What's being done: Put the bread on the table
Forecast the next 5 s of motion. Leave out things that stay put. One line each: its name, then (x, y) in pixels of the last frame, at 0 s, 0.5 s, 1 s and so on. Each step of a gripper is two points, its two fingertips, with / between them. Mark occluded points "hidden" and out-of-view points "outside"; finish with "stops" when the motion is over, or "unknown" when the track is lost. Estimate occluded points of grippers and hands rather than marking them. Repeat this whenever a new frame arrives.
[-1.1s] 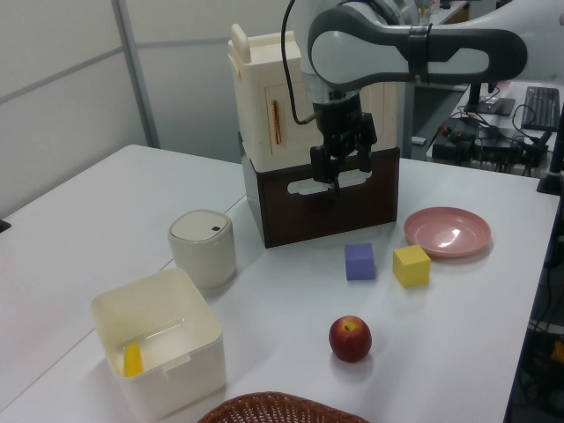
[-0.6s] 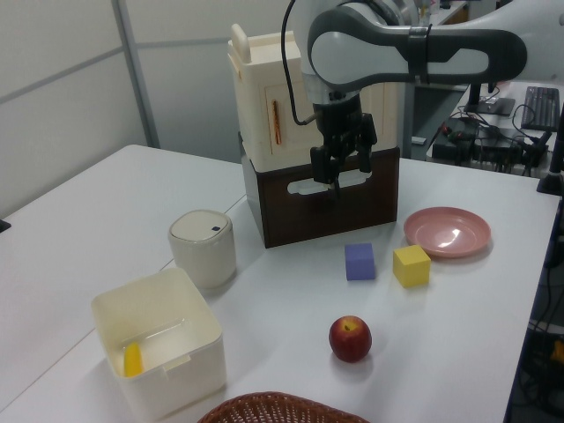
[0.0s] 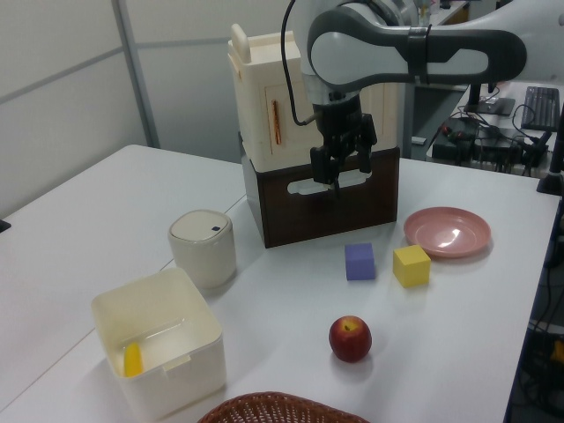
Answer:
gripper: (365, 174)/(337, 198) (349, 191)/(322, 216) (314, 258)/(293, 291) (314, 333)/(293, 378) outside outside outside outside outside outside outside

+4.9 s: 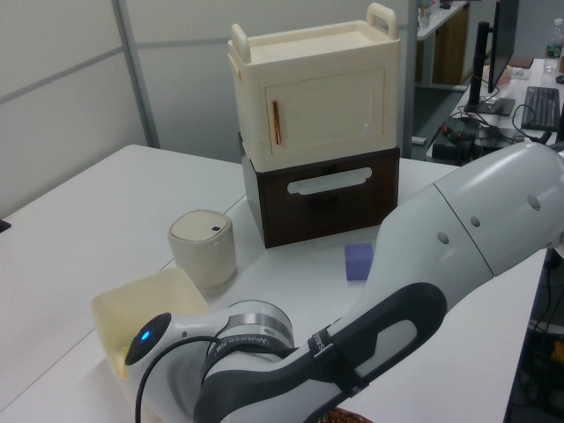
orange-topped bread roll: hidden hidden hidden hidden (298, 421) (299, 372) (309, 319) (331, 294) (347, 295) (359, 294) (361, 293)
gripper: outside outside outside outside outside (305, 362)/(299, 376) (317, 315)/(309, 327) (342, 280)/(329, 296) (345, 235)/(317, 262) (339, 201)/(309, 226) (341, 176)/(309, 198)

